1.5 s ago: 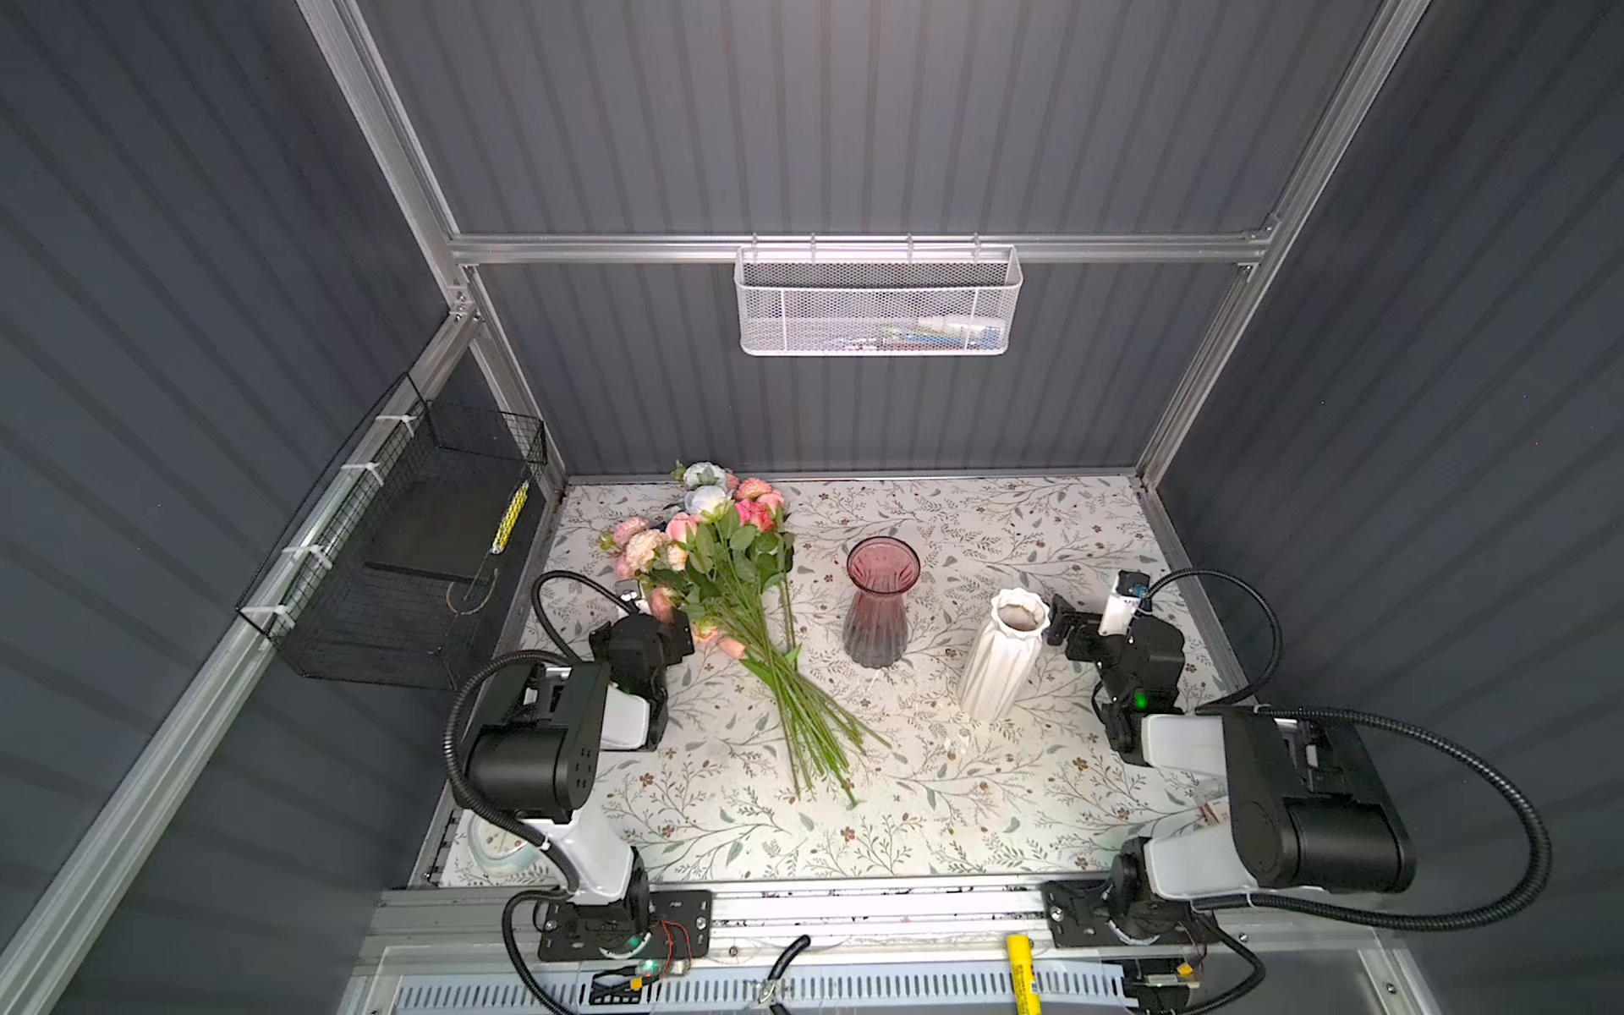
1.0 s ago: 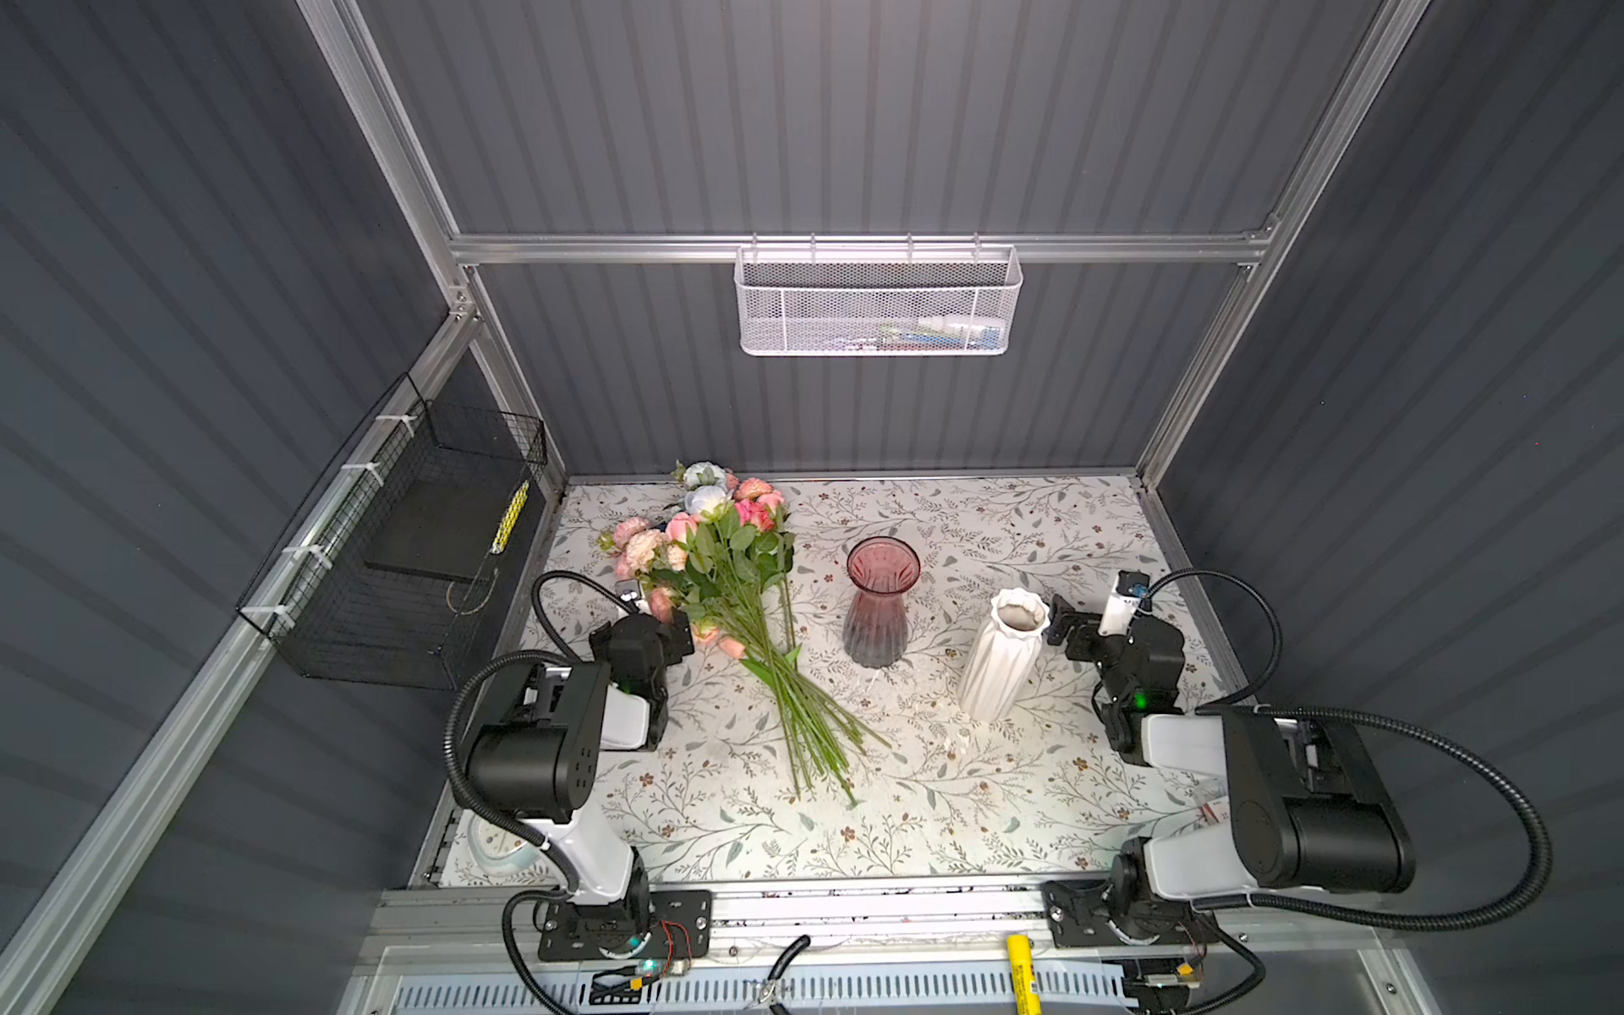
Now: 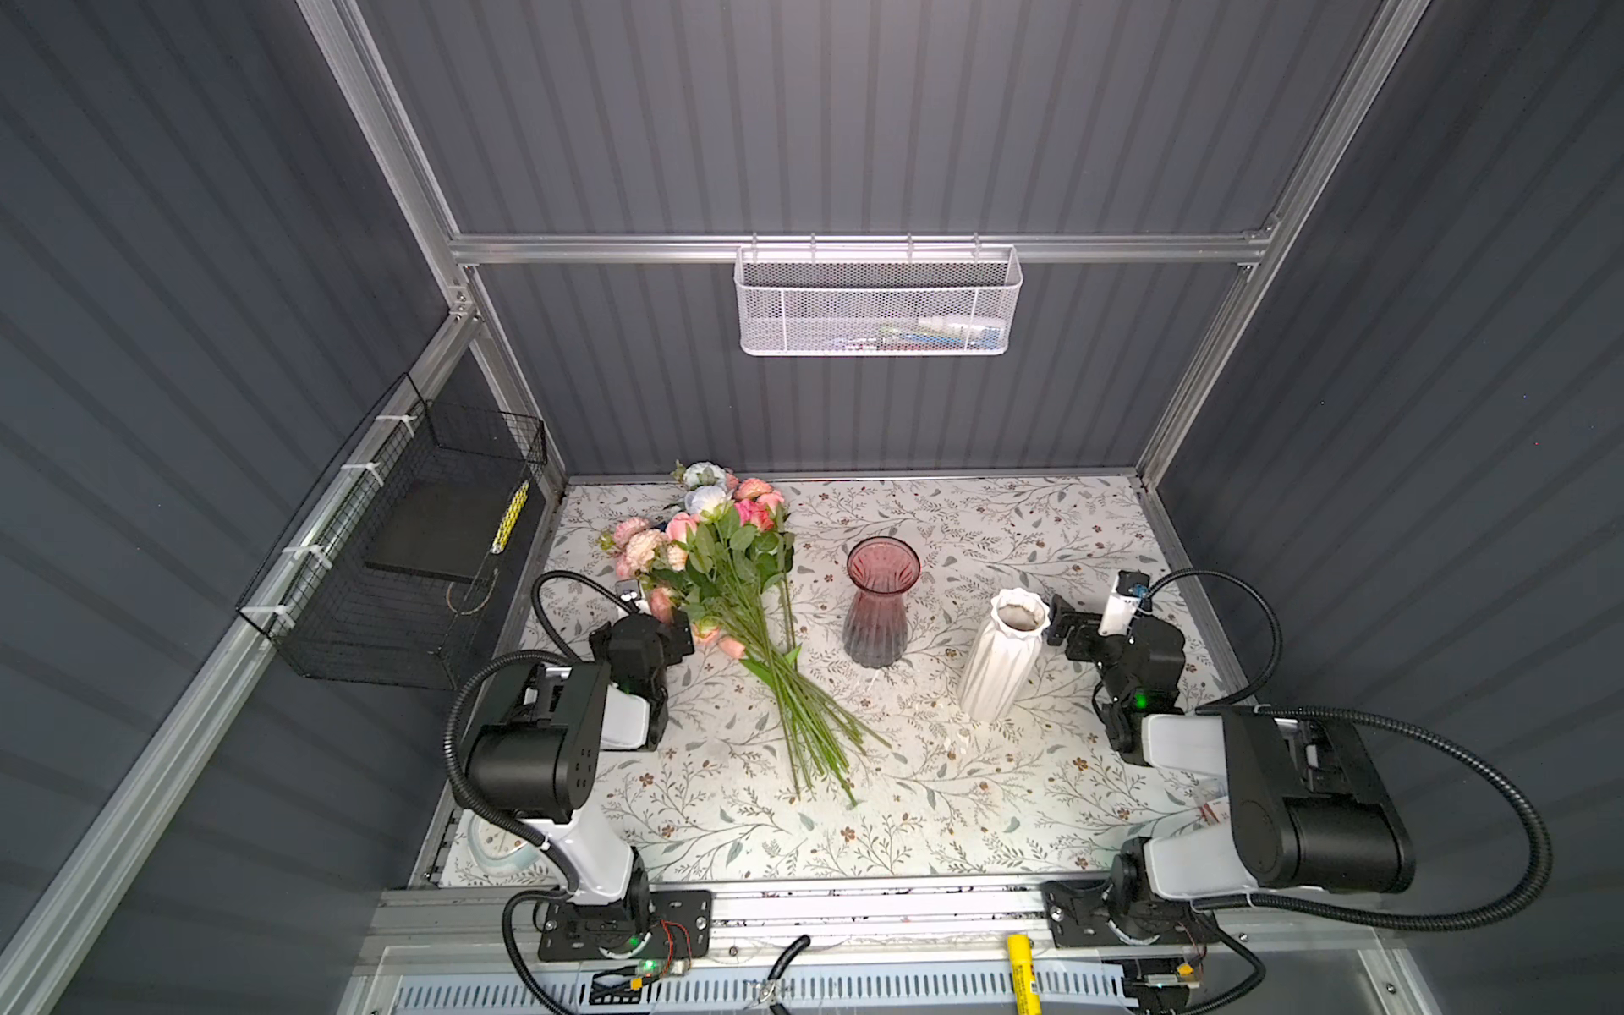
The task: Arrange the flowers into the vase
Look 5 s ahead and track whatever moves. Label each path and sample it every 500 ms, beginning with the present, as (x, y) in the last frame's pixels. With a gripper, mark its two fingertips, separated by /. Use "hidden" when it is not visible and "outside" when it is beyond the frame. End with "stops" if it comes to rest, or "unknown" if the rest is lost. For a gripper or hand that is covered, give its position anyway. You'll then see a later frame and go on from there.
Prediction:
white ribbed vase: (1002, 657) (1002, 657) (1002, 657) (1002, 657) (1002, 657) (1002, 657) (1028, 622) (1030, 561) stops
robot's left gripper: (613, 623)/(673, 611) (597, 584)/(660, 568) (570, 553)/(616, 504) (704, 533)/(755, 509) (738, 561)/(790, 545) (743, 563)/(795, 548) (747, 569)/(798, 555) (743, 578)/(796, 566) (742, 580)/(795, 568) (735, 607)/(784, 593) (723, 614)/(769, 600)
robot's right gripper: (1056, 597)/(1114, 600) (1096, 556)/(1159, 571) (1160, 535)/(1206, 579) (1034, 536)/(1086, 548) (974, 600)/(1034, 592) (987, 603)/(1025, 596) (1019, 556)/(1059, 557) (1027, 498)/(1065, 503) (1029, 466)/(1090, 475) (975, 531)/(1026, 526) (952, 546)/(991, 547)

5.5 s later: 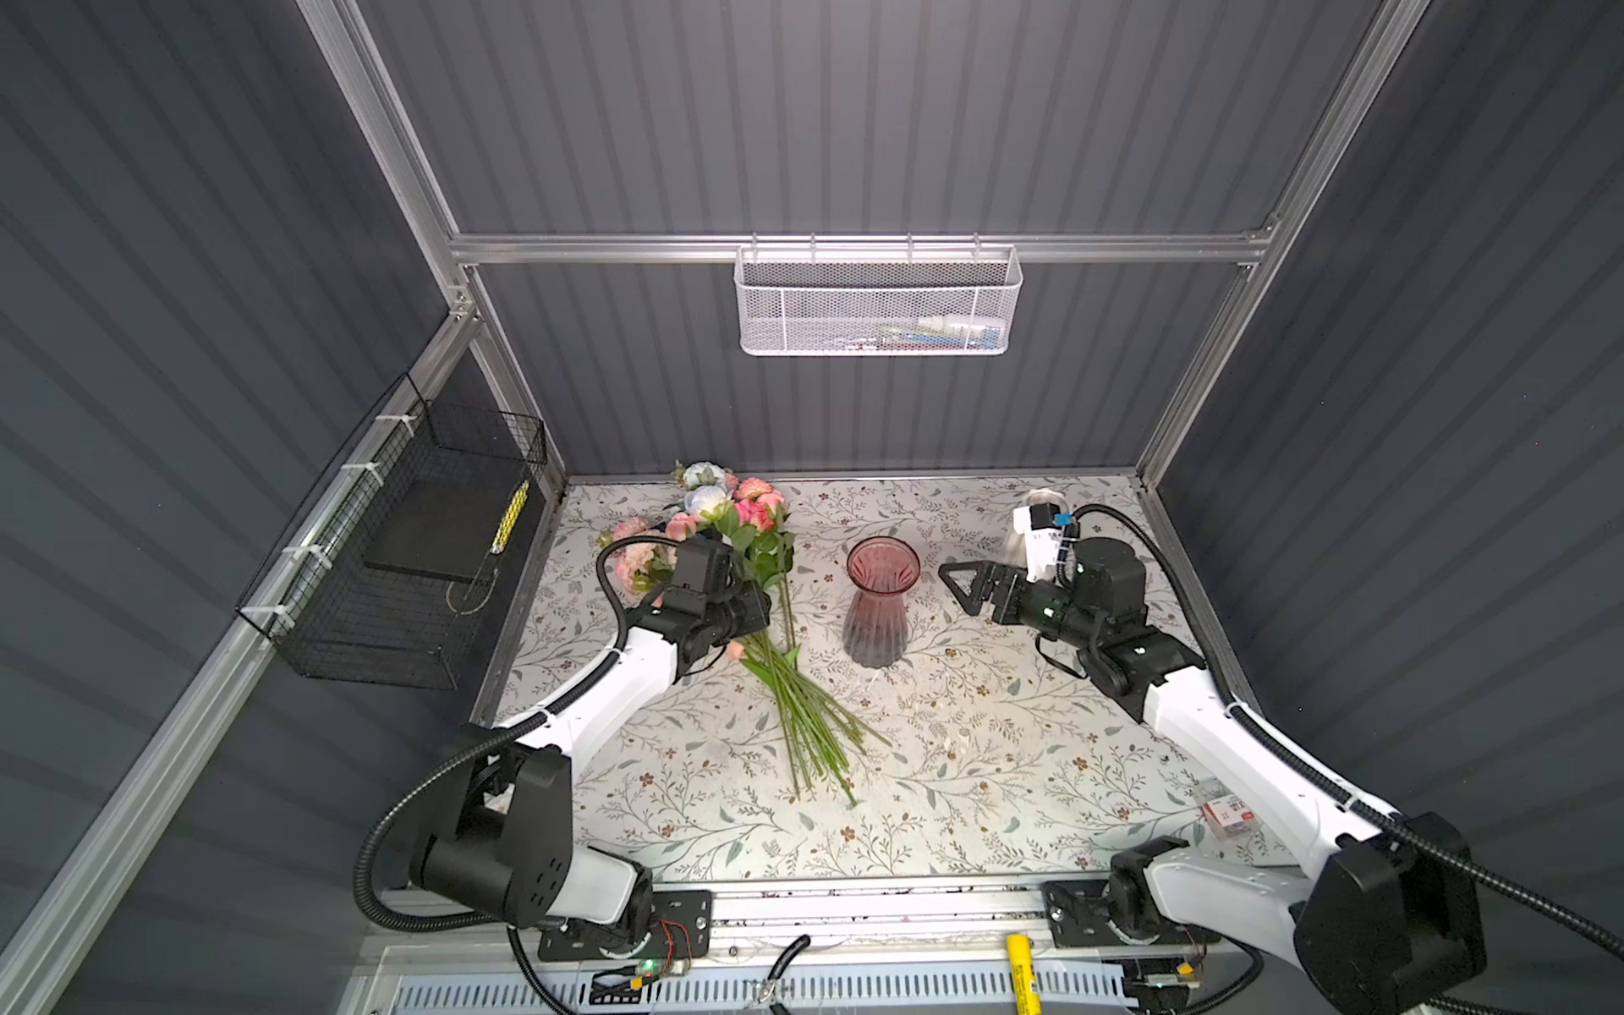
bright pink rose: (759, 614) (759, 614) (757, 608) (751, 579) (741, 530) (736, 632) (736, 632) (736, 632) (735, 632) (729, 622) (720, 527)
coral rose: (761, 606) (761, 606) (761, 603) (761, 573) (759, 518) (751, 624) stops
robot's left gripper: (748, 607)/(770, 600) (753, 605)/(766, 601) (756, 600)/(758, 600) (746, 567)/(748, 567) (735, 529)/(736, 529) (696, 622)/(734, 603) (734, 677)/(760, 666) (737, 697)/(757, 688) (740, 718)/(757, 710) (749, 714)/(750, 713) (745, 618)/(747, 618)

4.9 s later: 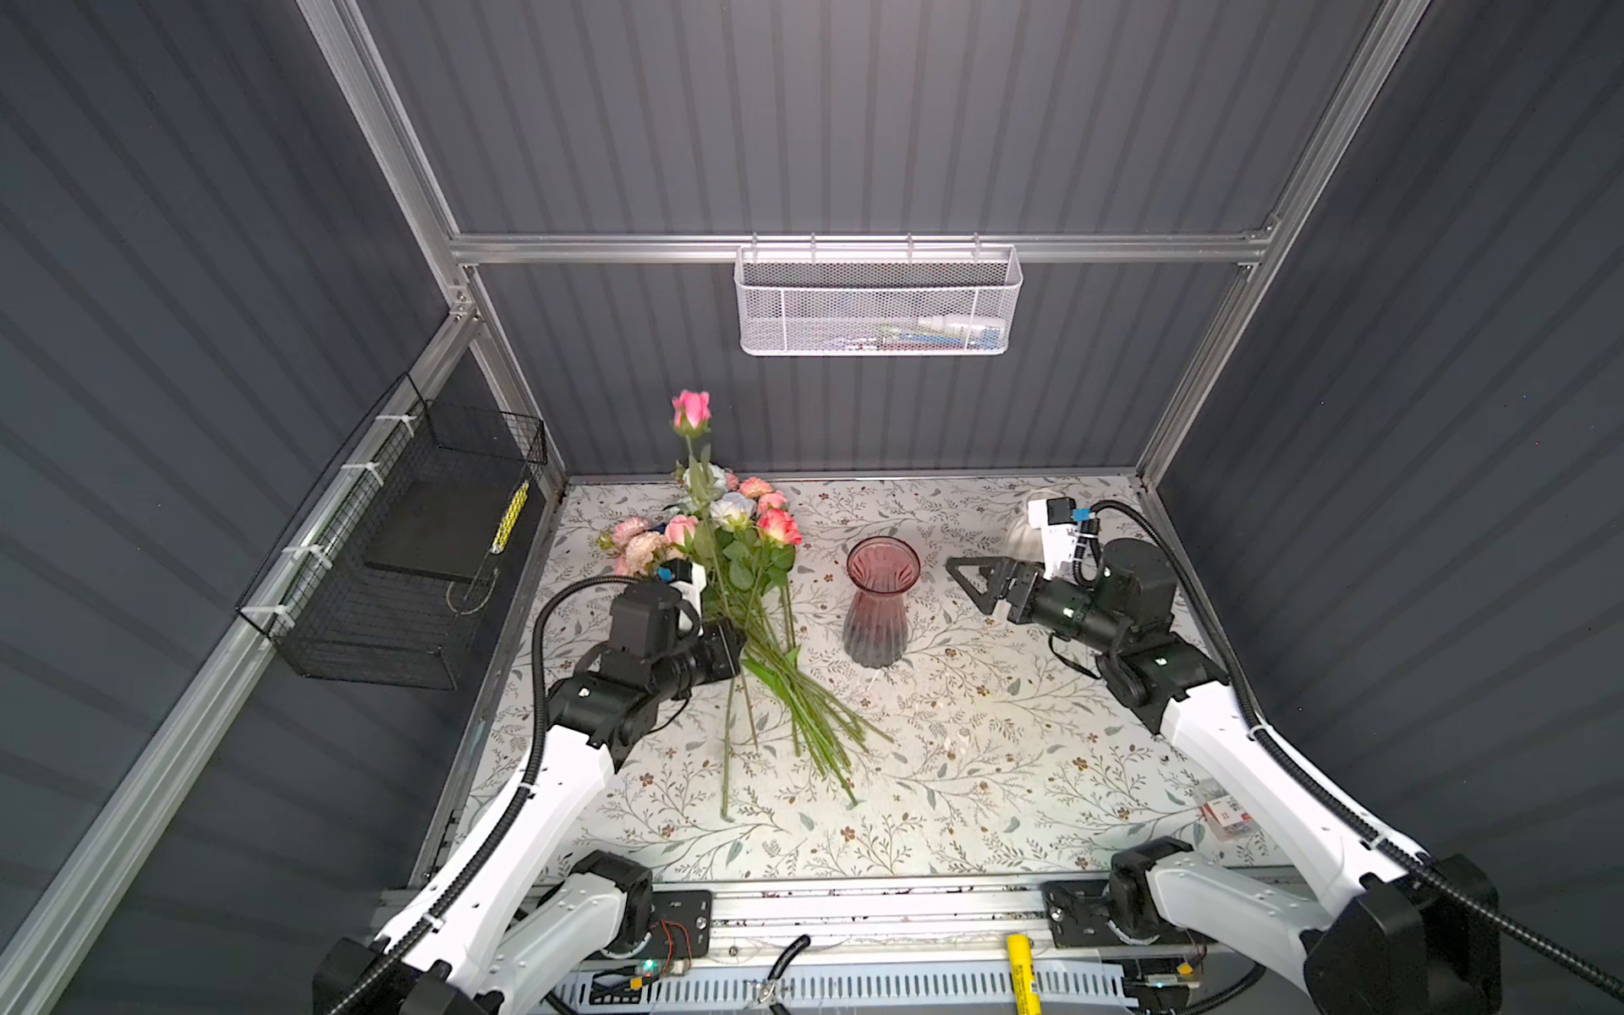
bright pink rose: (713, 535) (746, 494) (779, 453) (860, 406) (907, 379) (914, 401) (894, 455) (886, 477) stops
coral rose: (751, 624) (751, 624) (751, 624) (751, 624) (751, 624) (751, 624) (751, 624) (751, 624) (749, 594) (753, 497) (798, 450)
robot's left gripper: (743, 637)/(745, 636) (794, 581)/(795, 581) (812, 595)/(813, 596) (774, 566)/(815, 588) (687, 591)/(749, 590) (677, 620)/(738, 606) (703, 639)/(742, 626) (720, 688)/(746, 679) (741, 675)/(743, 675) (748, 583)/(750, 582) (778, 596)/(780, 598)
robot's right gripper: (949, 565)/(978, 565) (862, 563)/(866, 532) (791, 527)/(790, 514) (841, 486)/(841, 485) (912, 411)/(913, 410) (874, 501)/(885, 494) (915, 533)/(939, 516) (940, 555)/(965, 536) (940, 555)/(966, 536) (921, 556)/(937, 530) (799, 522)/(803, 492)

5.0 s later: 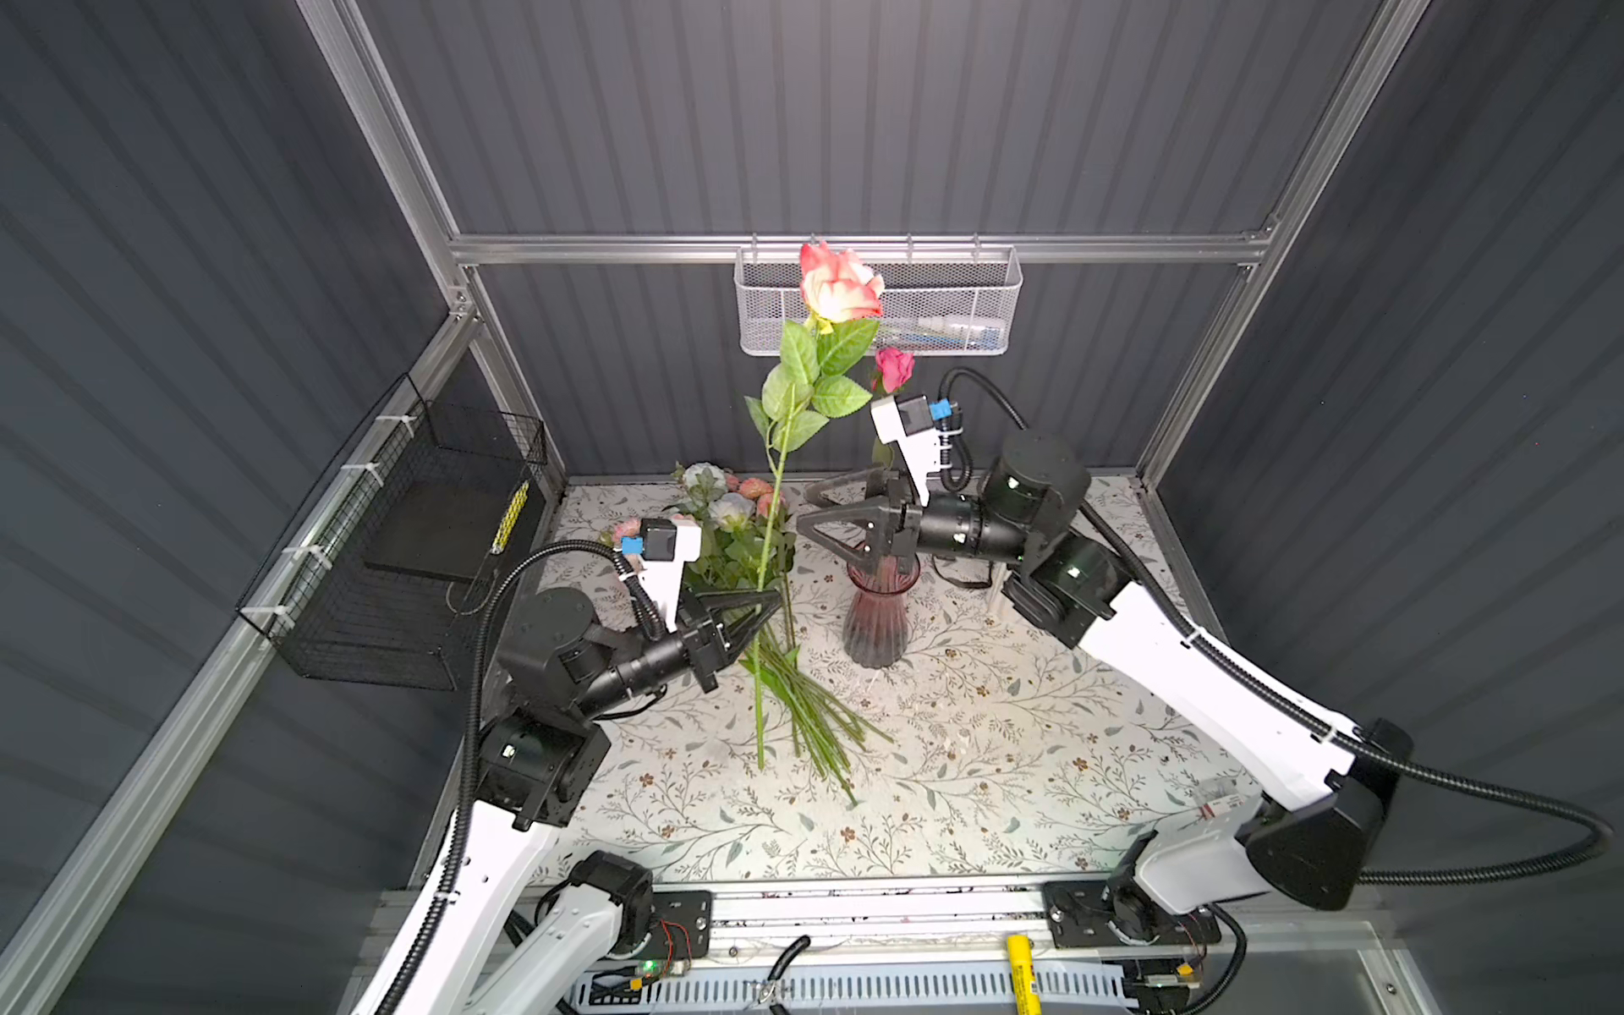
coral rose: (797, 449) (825, 445) (961, 353) (966, 372) (853, 465) (802, 499) stops
pale pink rose: (736, 622) (736, 622) (736, 622) (736, 622) (736, 622) (736, 622) (736, 622) (736, 622) (737, 616) (724, 589) (689, 550)
robot's left gripper: (777, 595)/(779, 596) (779, 599)/(787, 606) (689, 576)/(745, 588) (683, 593)/(743, 594) (691, 604)/(749, 600) (702, 610)/(744, 598) (726, 624)/(743, 614) (719, 627)/(736, 616) (723, 610)/(727, 607) (716, 576)/(719, 574) (686, 557)/(688, 555)
robot's right gripper: (803, 526)/(807, 495) (778, 496)/(778, 496) (943, 419)/(944, 418) (914, 399)/(915, 398) (868, 489)/(895, 475) (910, 526)/(938, 507) (932, 551)/(957, 532) (939, 551)/(965, 530) (940, 551)/(965, 530) (940, 551)/(965, 531) (932, 572)/(951, 542)

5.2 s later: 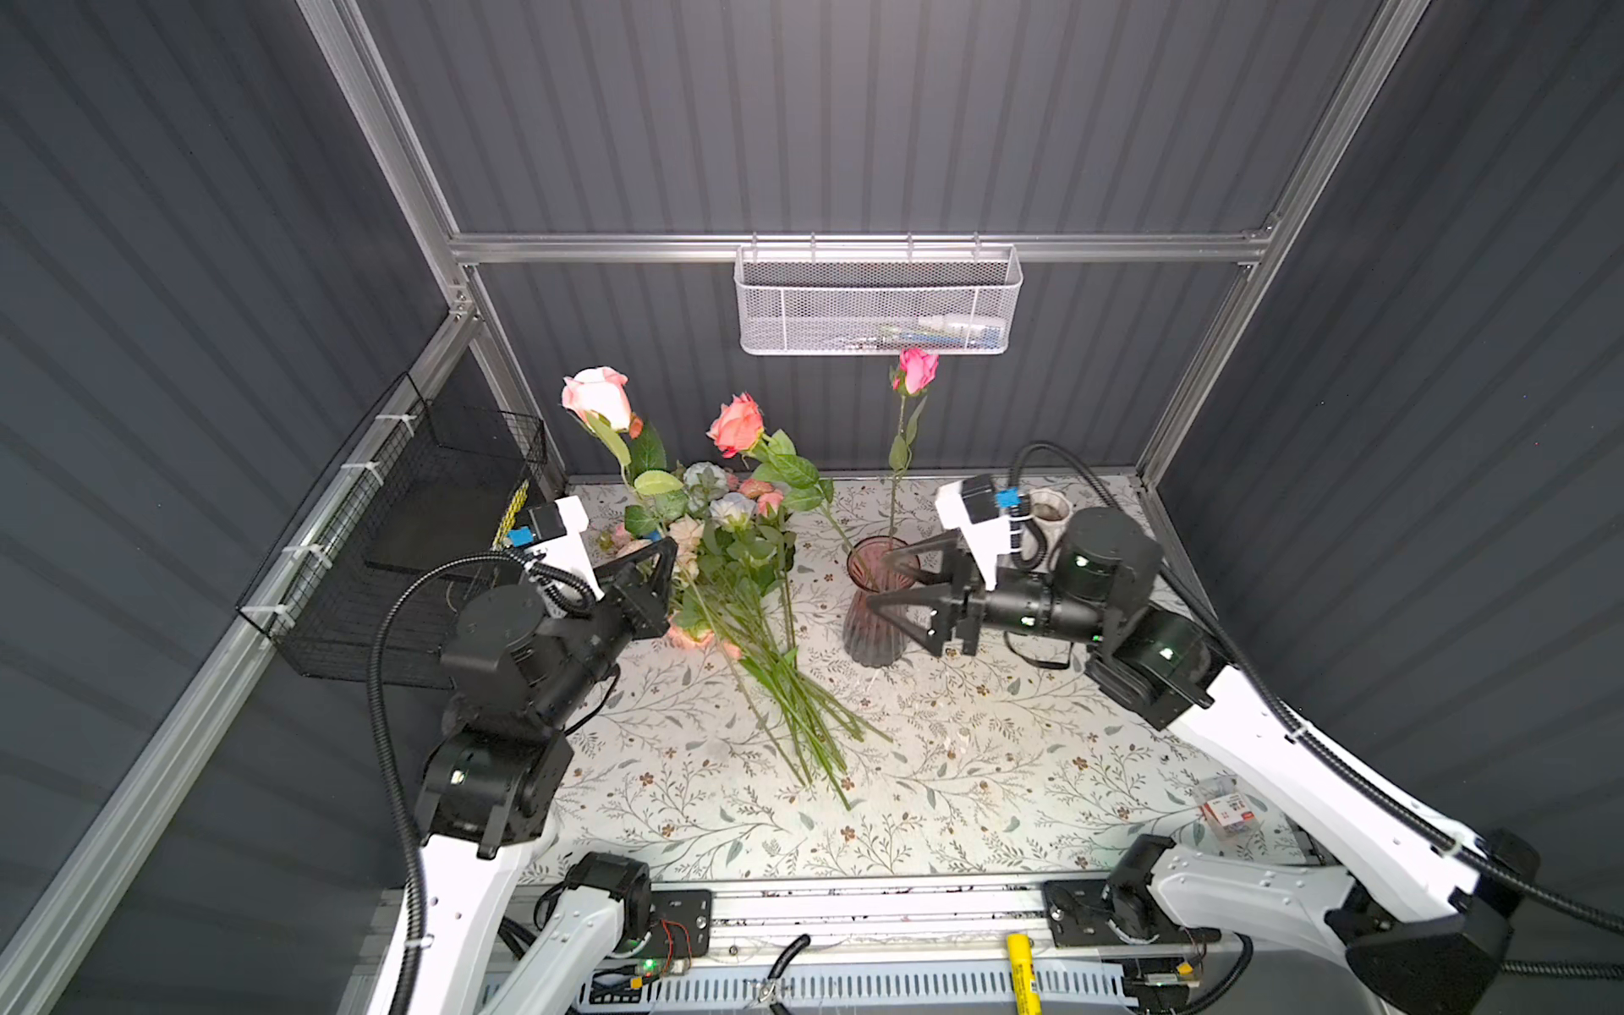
pale pink rose: (670, 533) (716, 538) (754, 538) (929, 384) (949, 395) (929, 449) (919, 477) stops
cream double-bloom flower: (716, 632) (716, 632) (716, 632) (716, 632) (716, 632) (716, 632) (716, 632) (716, 632) (716, 626) (702, 591) (653, 510)
robot's left gripper: (675, 545)/(677, 544) (719, 557)/(721, 558) (690, 533)/(733, 552) (648, 579)/(703, 573) (654, 606)/(707, 592) (669, 616)/(719, 597) (710, 629)/(734, 616) (740, 652)/(754, 640) (747, 643)/(750, 641) (729, 621)/(731, 620) (675, 545)/(677, 544)
robot's right gripper: (871, 600)/(883, 558) (727, 638)/(730, 596) (757, 616)/(757, 614) (927, 442)/(928, 440) (900, 452)/(901, 451) (890, 507)/(916, 493) (941, 553)/(963, 533) (962, 567)/(983, 544) stops

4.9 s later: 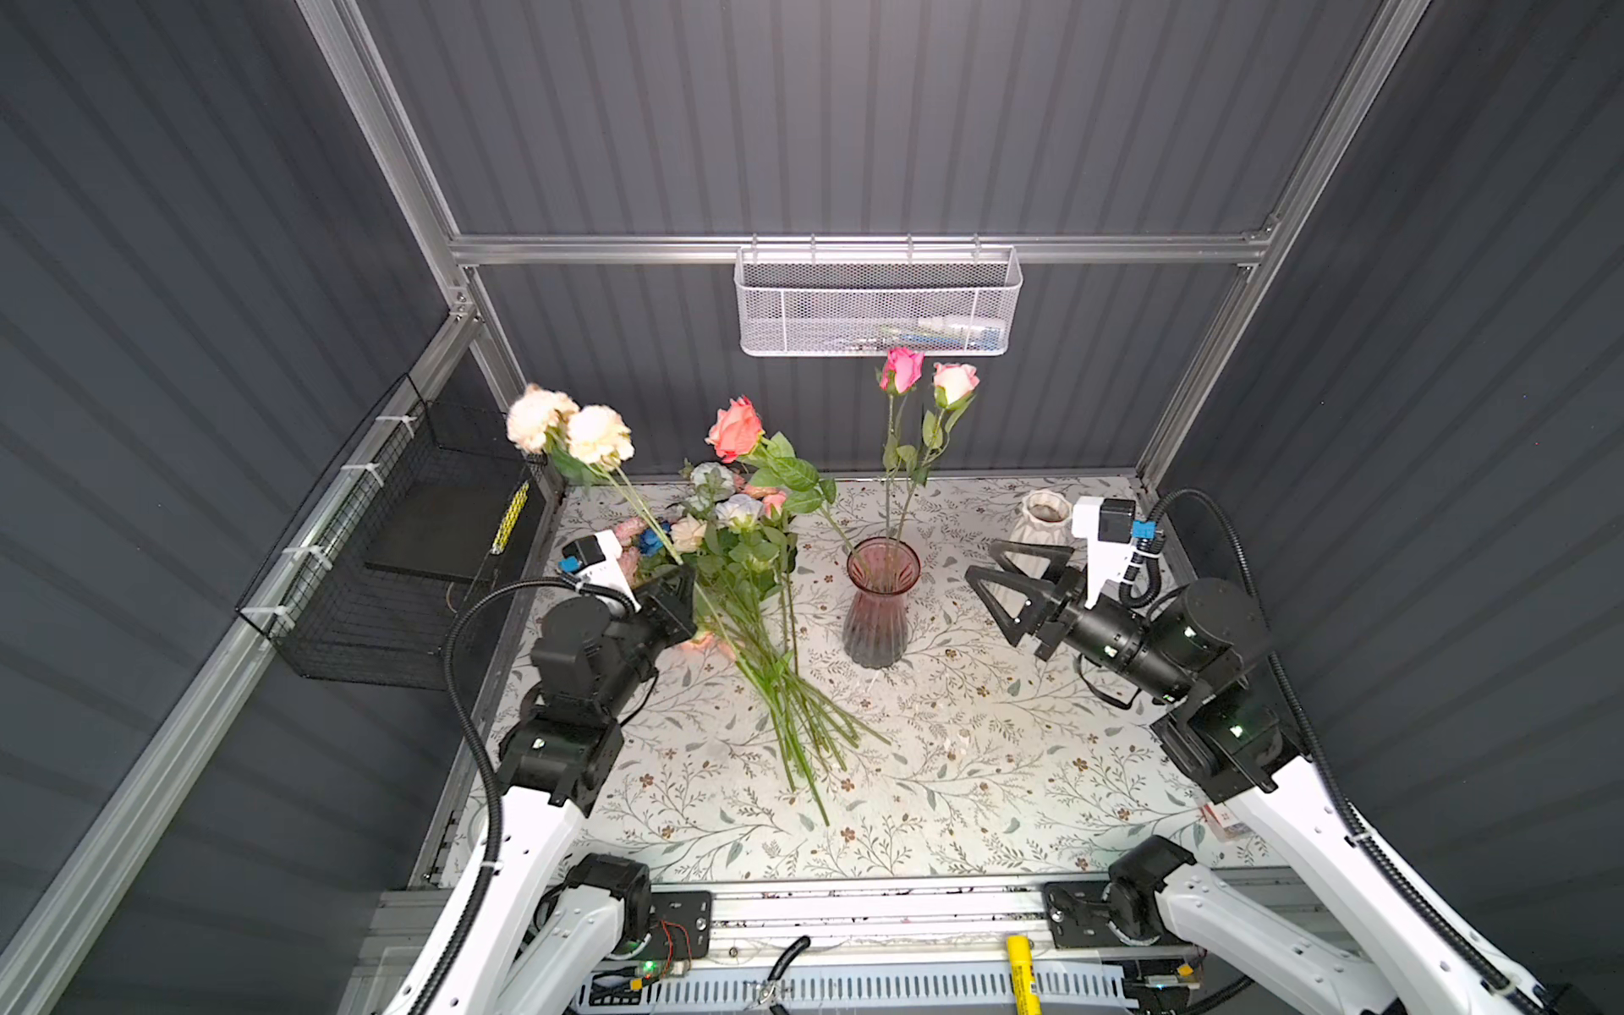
cream double-bloom flower: (660, 535) (634, 440) (700, 424) (797, 371) (942, 278) (891, 397) (844, 452) stops
robot's left gripper: (689, 569)/(691, 568) (685, 506)/(687, 507) (744, 531)/(746, 532) (716, 515)/(748, 545) (676, 557)/(724, 570) (686, 594)/(734, 595) (705, 606)/(747, 599) (738, 645)/(762, 633) (750, 636)/(761, 629) (745, 624)/(757, 617) (749, 612)/(751, 611)
robot's right gripper: (970, 572)/(989, 546) (866, 586)/(873, 539) (745, 616)/(749, 582) (776, 586)/(776, 584) (893, 463)/(894, 462) (863, 518)/(865, 517) (880, 554)/(912, 535) (933, 584)/(960, 564) (944, 595)/(970, 575) stops

